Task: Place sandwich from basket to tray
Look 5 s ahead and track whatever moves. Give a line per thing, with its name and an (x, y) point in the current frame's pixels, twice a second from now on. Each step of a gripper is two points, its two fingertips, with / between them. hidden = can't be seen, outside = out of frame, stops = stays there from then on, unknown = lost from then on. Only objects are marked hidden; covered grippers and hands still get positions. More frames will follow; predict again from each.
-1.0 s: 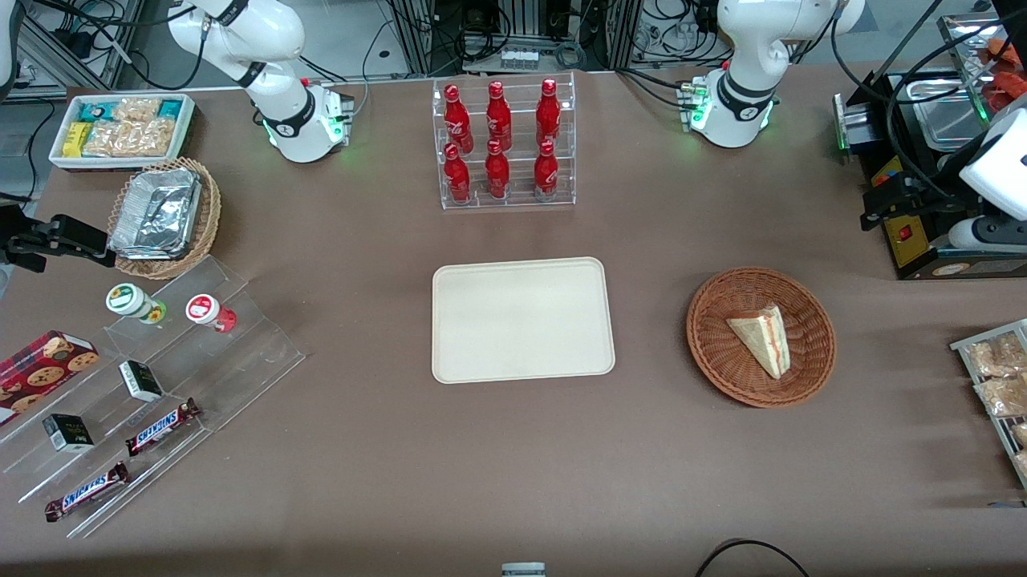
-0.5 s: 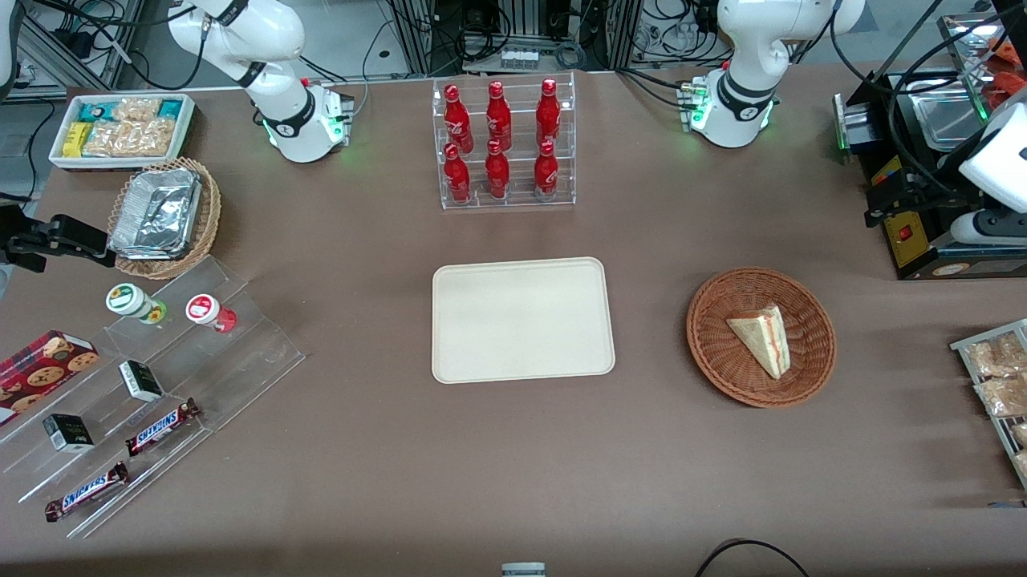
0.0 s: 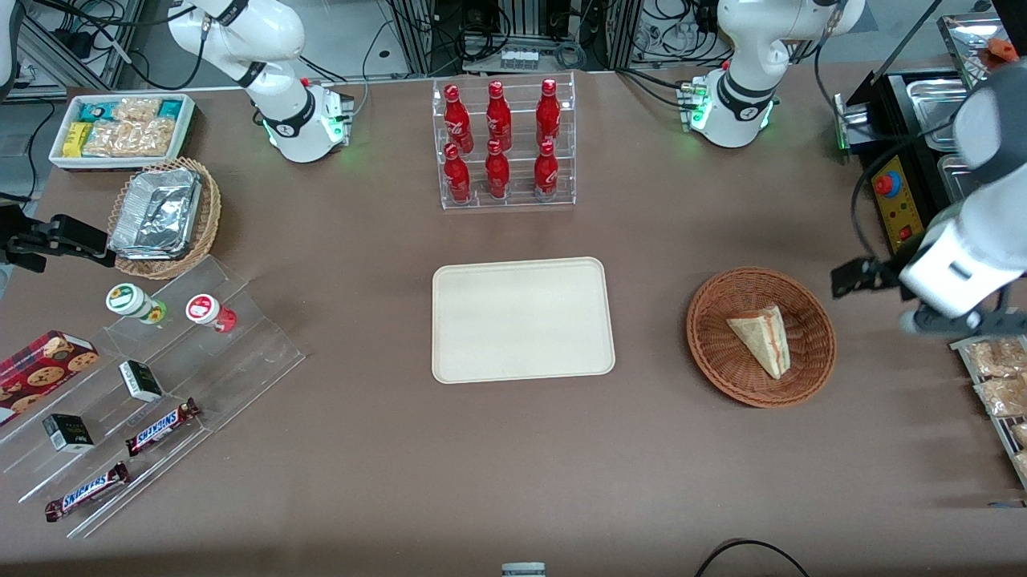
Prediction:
triangular sandwich: (762, 338) (762, 338) (762, 338) (762, 338) (762, 338) (763, 338) (770, 334) (725, 328) (676, 322) (598, 320) (538, 317)
gripper: (837, 293)/(899, 294) (790, 346)/(843, 339) (766, 349)/(810, 330) (752, 337)/(792, 318) (747, 331)/(785, 313) (754, 328)/(773, 318) (775, 318)/(784, 314) (763, 305)/(771, 302) (675, 289)/(684, 288) (587, 289)/(595, 289) (537, 295)/(544, 295)

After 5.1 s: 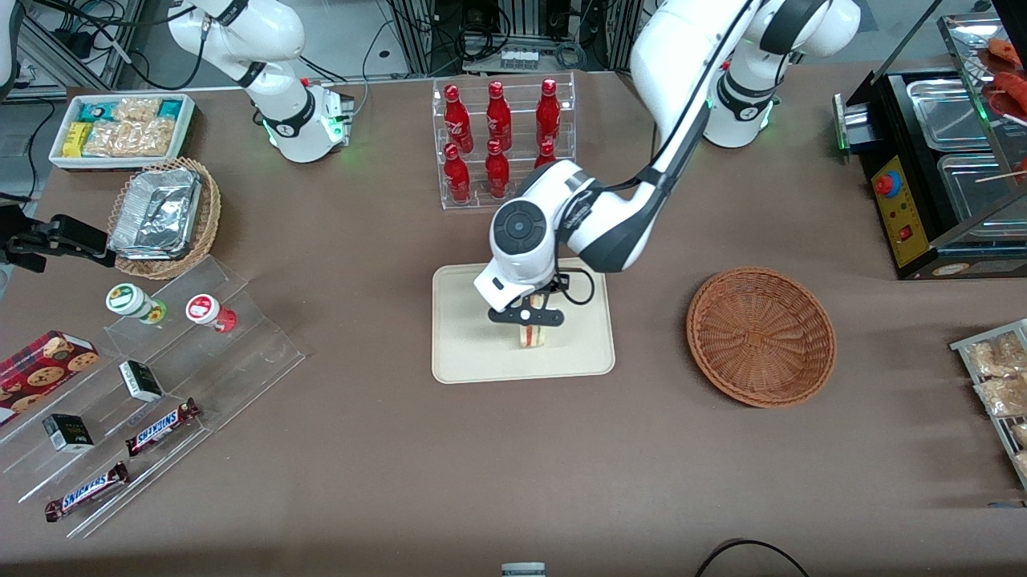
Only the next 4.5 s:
gripper: (531, 292)/(539, 293) (518, 295)/(525, 295) (509, 294)/(531, 294) (505, 305)/(550, 299) (580, 302)/(632, 283) (689, 281)/(747, 262) (786, 252)/(849, 240) (850, 228)/(914, 223) (860, 222)/(926, 222) (850, 223)/(919, 224)

